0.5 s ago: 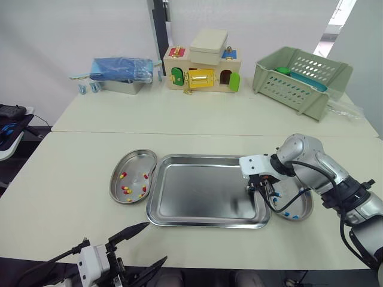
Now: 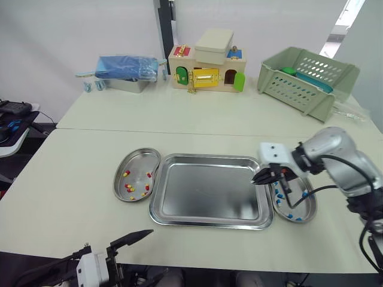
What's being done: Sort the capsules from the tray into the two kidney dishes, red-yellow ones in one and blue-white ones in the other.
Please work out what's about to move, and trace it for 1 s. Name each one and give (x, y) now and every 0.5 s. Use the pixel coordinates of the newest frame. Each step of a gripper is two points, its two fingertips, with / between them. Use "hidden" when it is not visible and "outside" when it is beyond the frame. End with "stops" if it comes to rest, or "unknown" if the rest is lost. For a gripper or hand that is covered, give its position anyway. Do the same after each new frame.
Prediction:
left gripper: (154, 230)/(169, 269) (162, 232)/(169, 276) (148, 218)/(160, 257)
right gripper: (252, 180)/(252, 183) (290, 192)/(289, 196) (294, 176)/(292, 201)

